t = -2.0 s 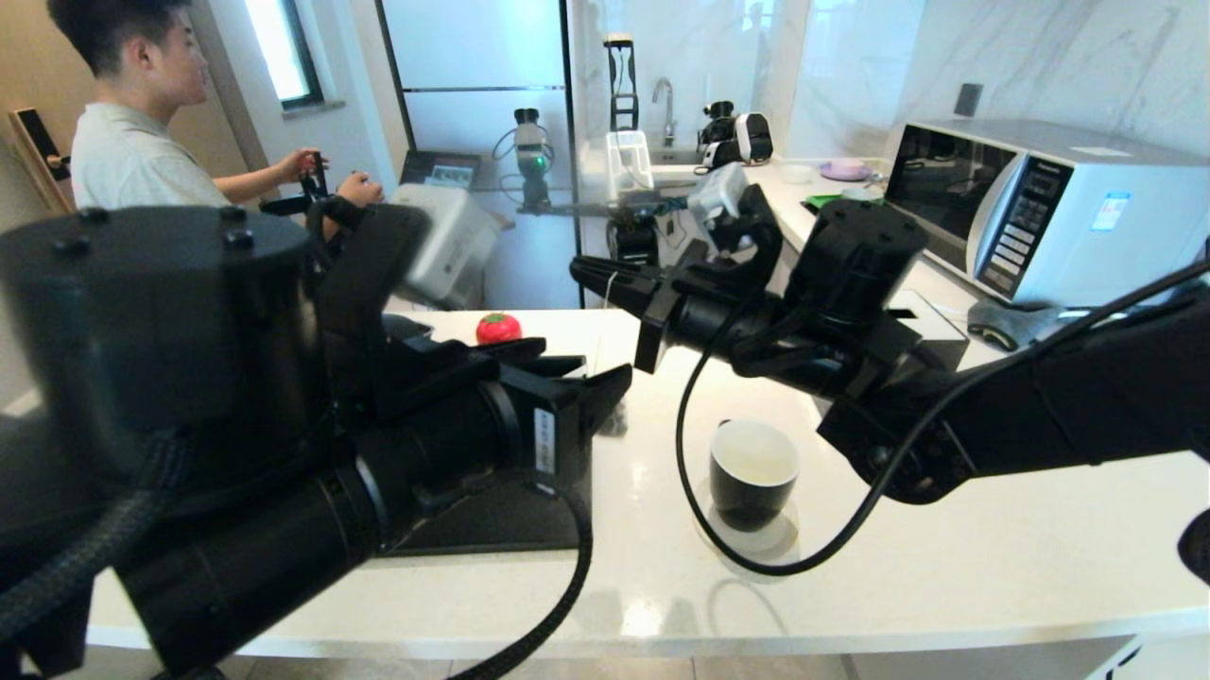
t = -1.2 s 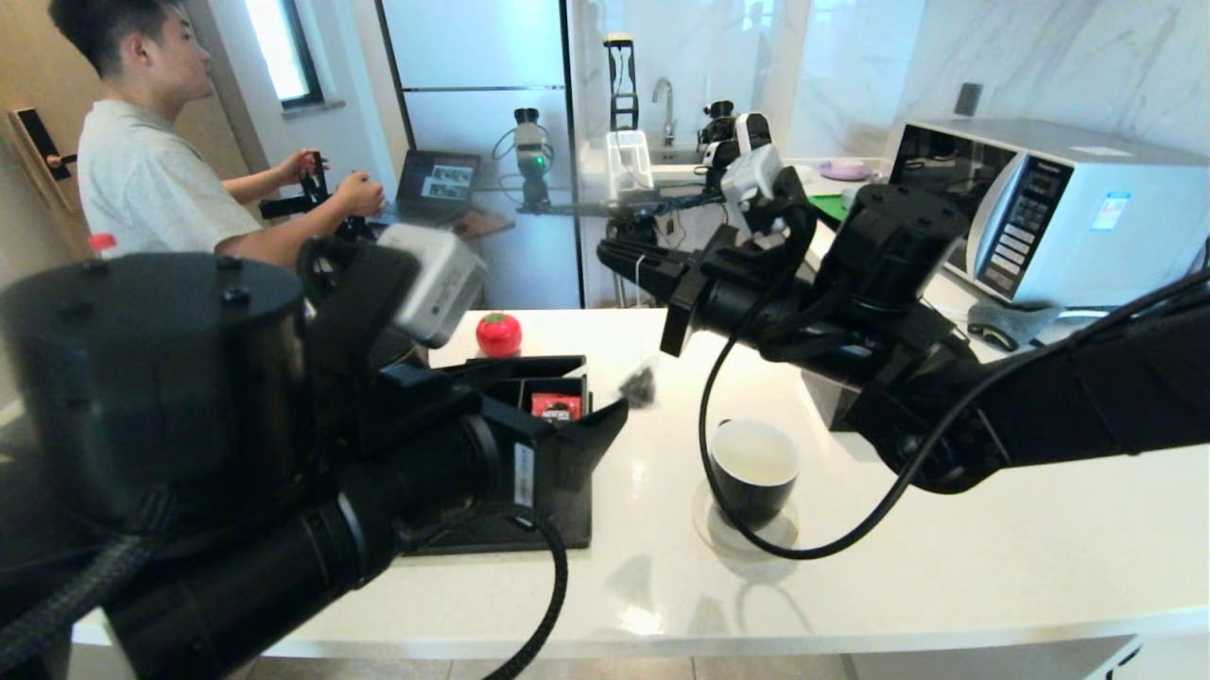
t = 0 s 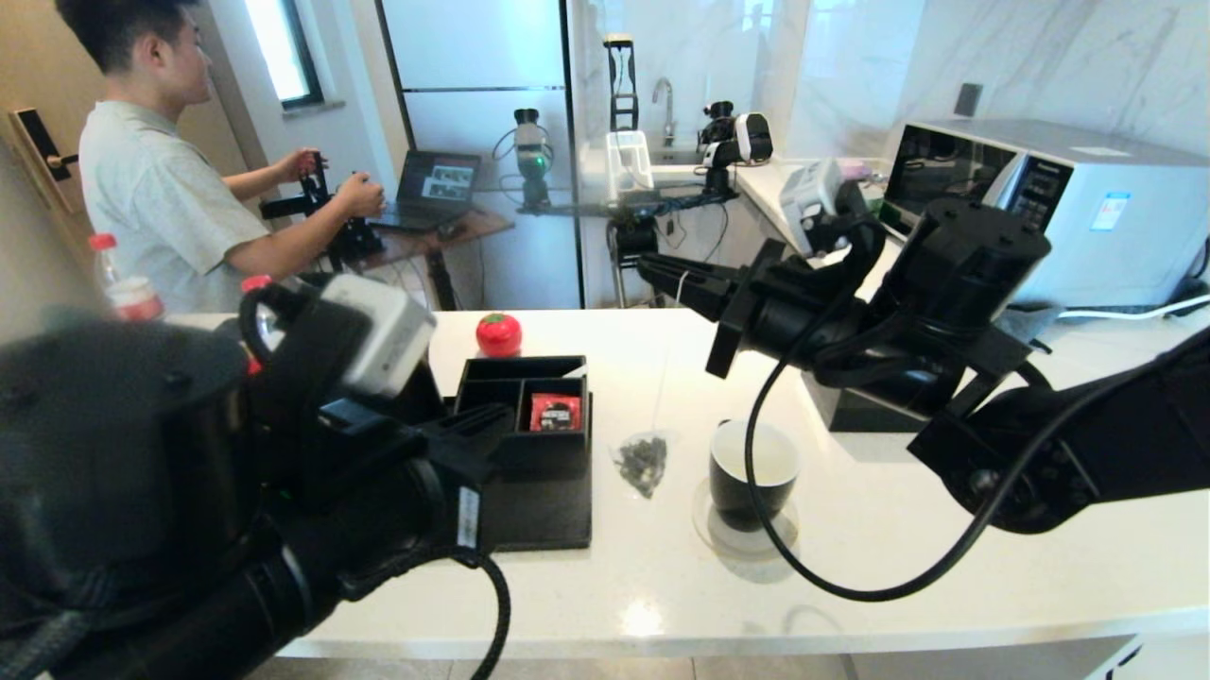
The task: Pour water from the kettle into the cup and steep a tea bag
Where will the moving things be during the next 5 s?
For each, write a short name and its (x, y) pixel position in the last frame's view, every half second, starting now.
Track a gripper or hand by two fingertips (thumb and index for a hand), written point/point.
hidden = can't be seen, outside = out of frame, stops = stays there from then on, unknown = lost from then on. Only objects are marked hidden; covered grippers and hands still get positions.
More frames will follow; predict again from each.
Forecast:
pyramid tea bag: (641, 461) (665, 427) (681, 403) (693, 385) (705, 366) (699, 384) (692, 402) (718, 410) (746, 395) (759, 445) (760, 453)
hand on the left: (312, 153)/(325, 161) (310, 156)/(324, 163) (310, 158)/(323, 165) (309, 160)/(323, 167) (308, 162)/(323, 168) (312, 162)/(327, 169) (316, 162)/(331, 170) (315, 162)/(331, 171) (306, 175)/(320, 181) (286, 195)/(300, 200) (270, 200)/(284, 207)
hand on the right: (363, 176)/(380, 187) (363, 181)/(380, 190) (368, 172)/(384, 180) (375, 156)/(391, 164) (382, 140)/(397, 147) (371, 157)/(387, 164) (361, 174)/(376, 181) (364, 183)/(379, 188) stops
robot's left gripper: (497, 411)/(500, 412) (343, 461)/(346, 462) (104, 584)/(108, 583) outside outside outside outside outside stops
robot's right gripper: (643, 256)/(645, 254) (650, 246)/(652, 245) (659, 243)/(661, 242) (660, 247)/(662, 245) (660, 247)/(662, 246) (665, 241)/(667, 240) (693, 214)/(695, 213) (708, 239)/(709, 238) (728, 269)/(730, 268) (753, 301)/(755, 300) (757, 321)/(759, 320)

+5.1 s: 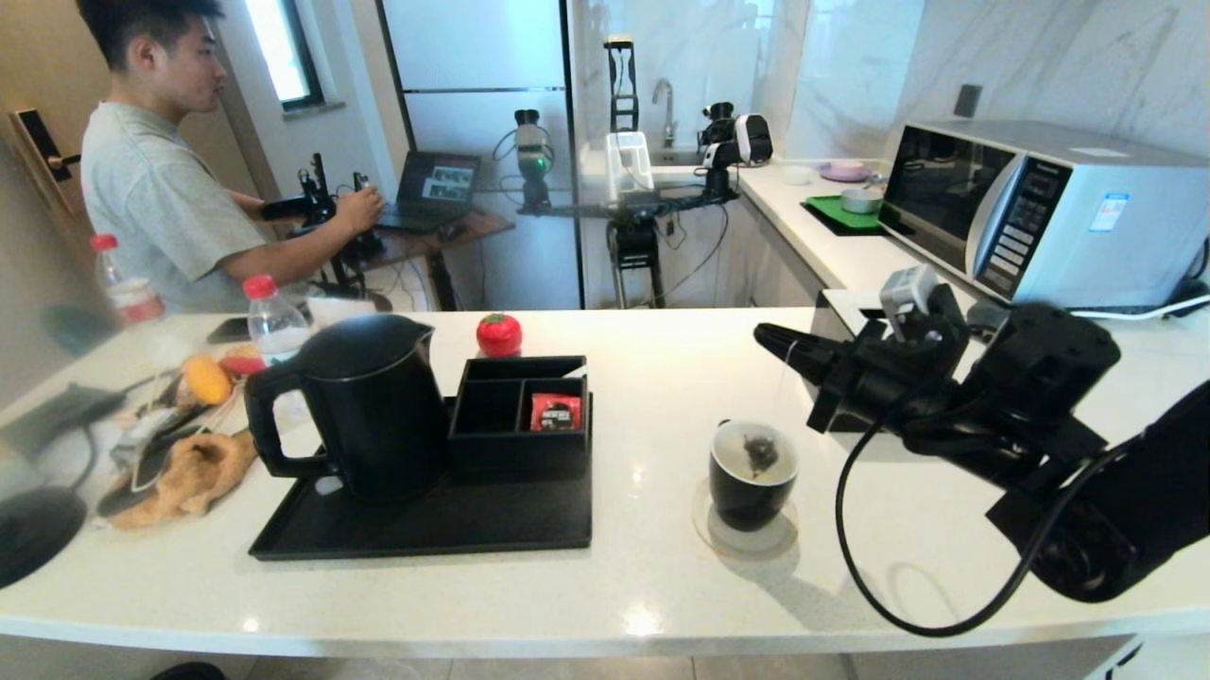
pyramid tea bag: (760, 451) (756, 469) (755, 473) (770, 424) (775, 430) (772, 443) (758, 465) (755, 473) (757, 466) (769, 446) (773, 442)
robot's right gripper: (758, 326)/(760, 324) (756, 367)/(757, 366) (750, 369)/(752, 368) (772, 288)/(774, 287) (780, 283)/(782, 282) (774, 310)/(775, 308) (759, 344)/(761, 342) (751, 373)/(753, 372) (756, 352)/(758, 351) (771, 297)/(773, 296) (774, 289)/(776, 288)

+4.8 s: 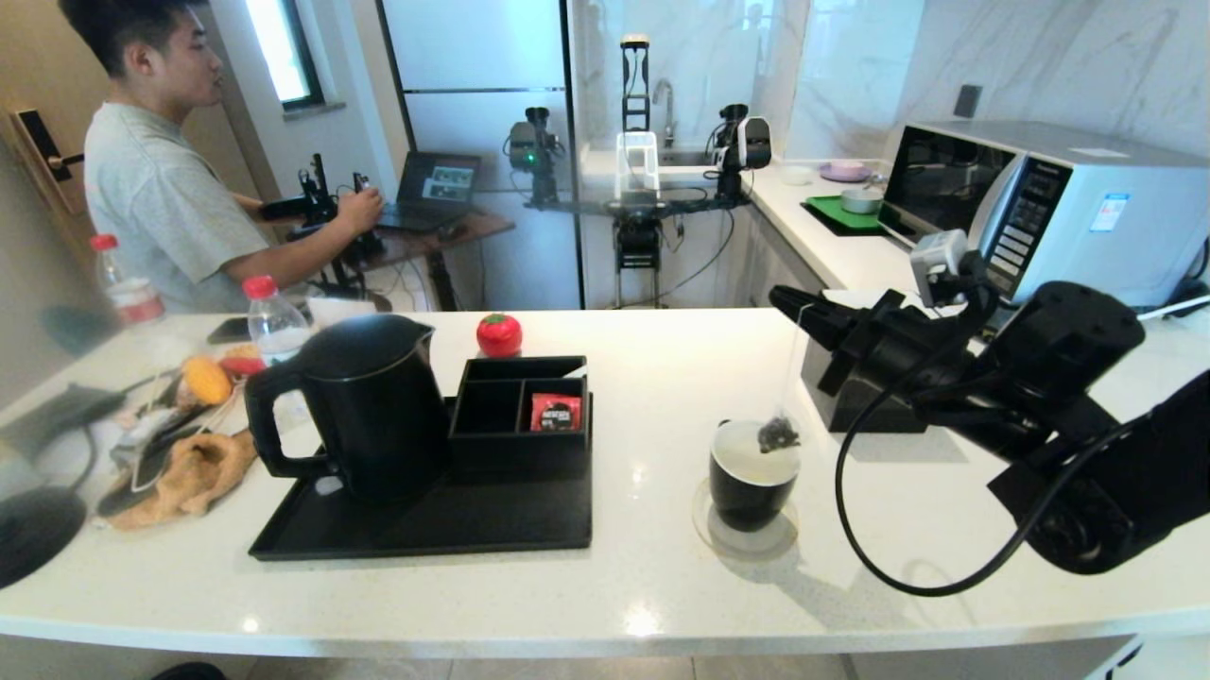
pyramid tea bag: (777, 434) (766, 452) (754, 470) (751, 480) (751, 480) (756, 453) (778, 442) (779, 440) (791, 437) (794, 435) (804, 420)
hand on the left: (267, 200)/(280, 208) (267, 200)/(280, 208) (267, 200)/(280, 208) (267, 200)/(280, 208) (267, 200)/(280, 208) (267, 200)/(280, 208) (267, 200)/(280, 208) (268, 200)/(282, 208) (303, 172)/(325, 181) stops
hand on the right: (363, 187)/(378, 193) (363, 187)/(378, 193) (363, 187)/(378, 193) (363, 187)/(378, 193) (363, 187)/(378, 193) (363, 187)/(378, 193) (365, 187)/(380, 193) (365, 187)/(380, 193) (365, 192)/(380, 198) (364, 210)/(387, 219) (365, 227)/(389, 234)
robot's right gripper: (774, 288)/(776, 287) (769, 301)/(771, 300) (754, 362)/(755, 361) (746, 384)/(747, 382) (747, 378)/(749, 377) (759, 322)/(761, 321) (772, 295)/(774, 294) (783, 304)/(785, 303) (804, 296)/(806, 295) (809, 294)/(811, 293) (814, 282)/(816, 281)

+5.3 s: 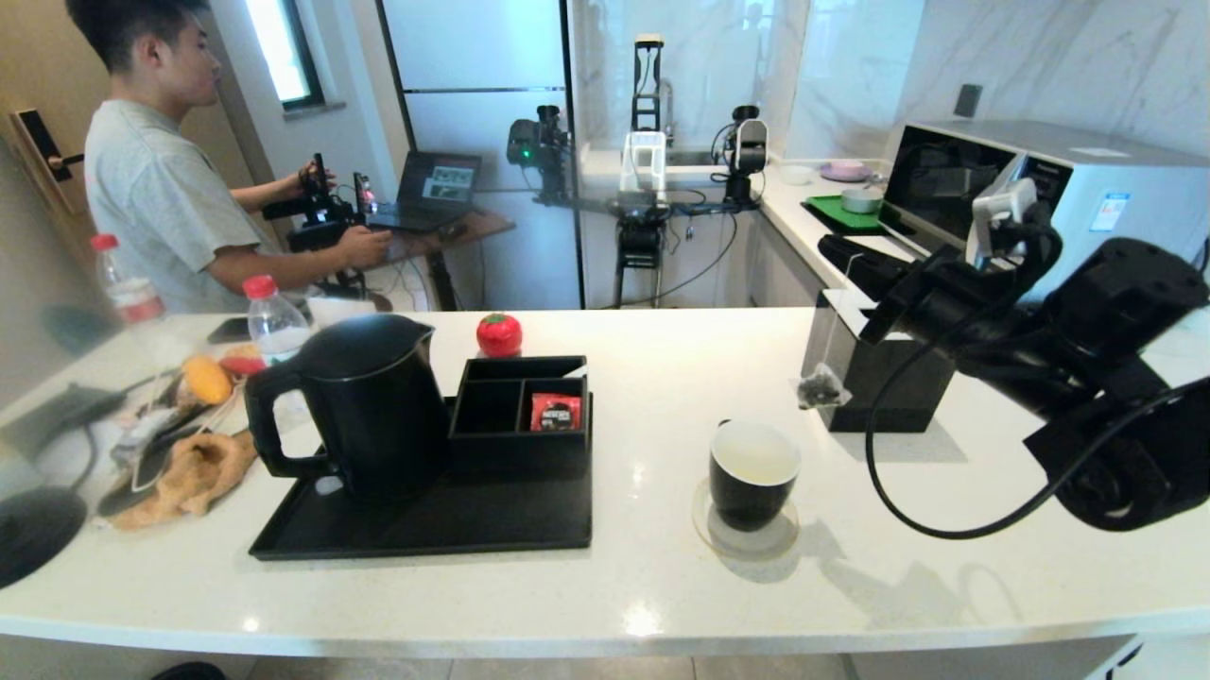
pyramid tea bag: (821, 389) (853, 332) (879, 295) (904, 293) (913, 304) (901, 306) stops
robot's right gripper: (826, 237)/(828, 236) (874, 183)/(876, 182) (911, 149)/(913, 149) (929, 158)/(931, 158) (935, 179)/(937, 179) (919, 187)/(921, 186) (909, 218)/(910, 218) (902, 249)/(904, 248) (904, 231)/(906, 230) (905, 222)/(907, 222) (895, 224)/(917, 219)

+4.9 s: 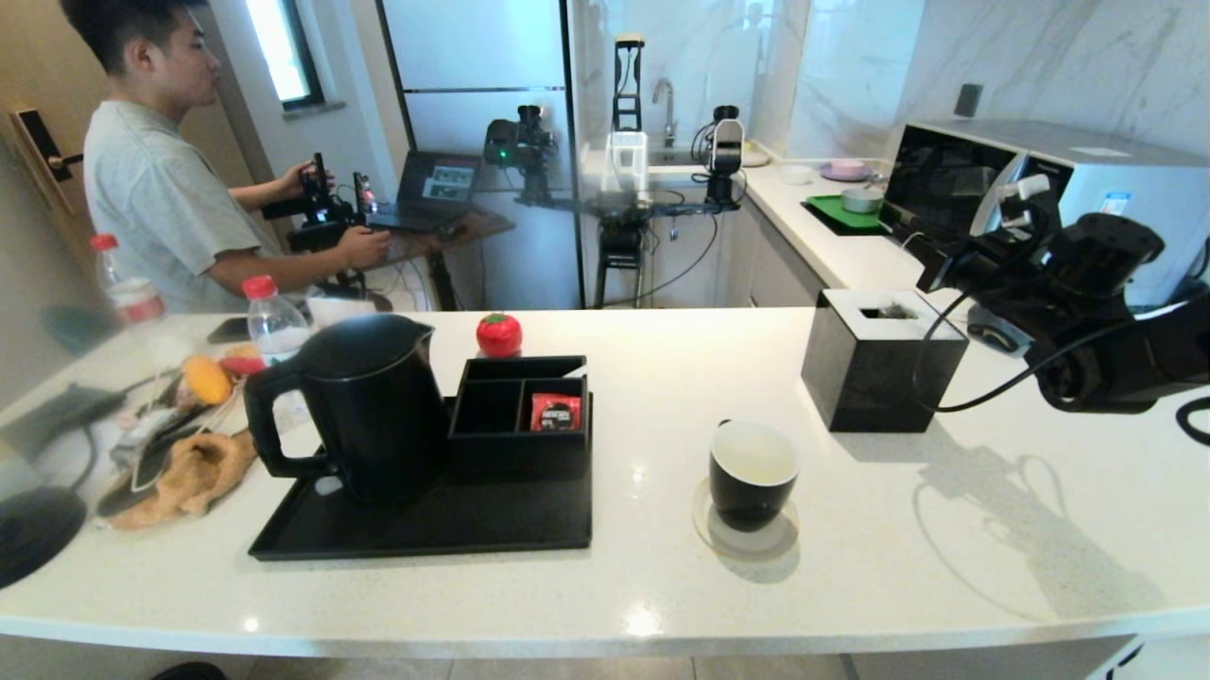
robot's right gripper: (897, 223)/(914, 220) (893, 247)/(941, 229) (938, 262)/(1002, 237) (947, 278)/(1016, 251) (938, 312)/(1007, 286) (931, 337)/(998, 312) (935, 354)/(1002, 331) (956, 362)/(1025, 341) (974, 327)/(1049, 302) (994, 285)/(1076, 259) (1039, 231)/(1069, 219)

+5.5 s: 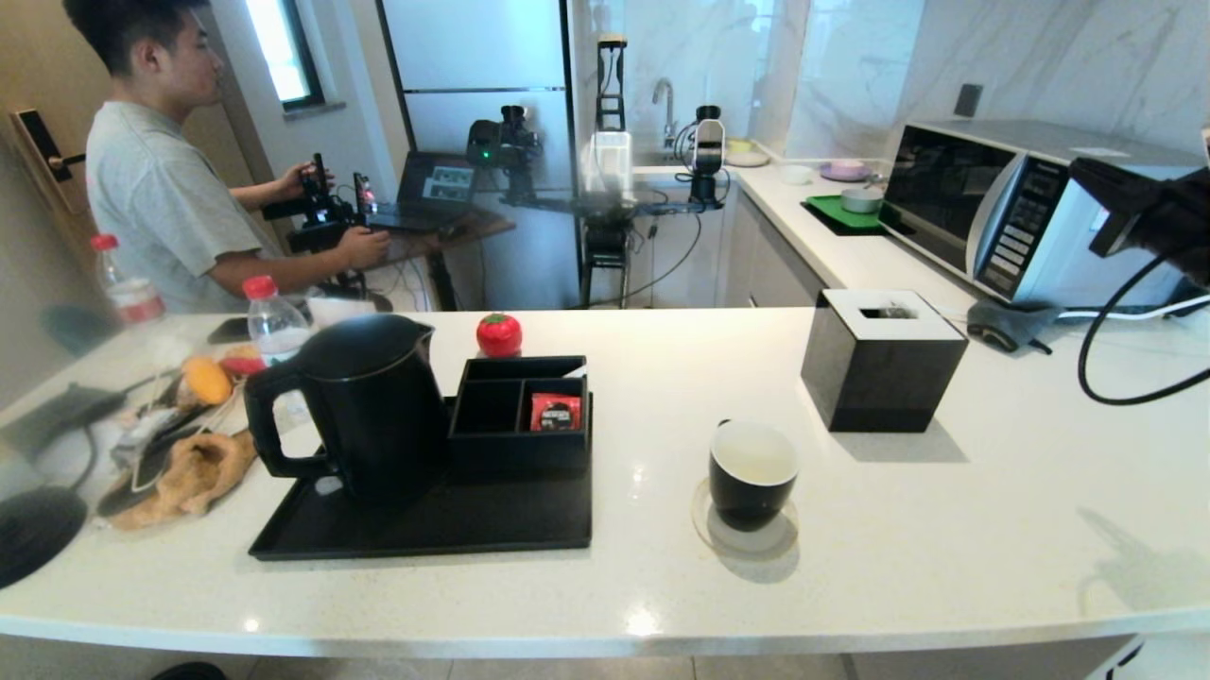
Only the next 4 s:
robot's right gripper: (1069, 166)/(1071, 166) (1015, 183)/(1017, 182) (960, 233)/(962, 232) (943, 280)/(945, 280) (909, 304)/(911, 304) (896, 312)/(897, 312) (894, 305)/(895, 304) (914, 279)/(915, 279) (969, 284)/(970, 284)

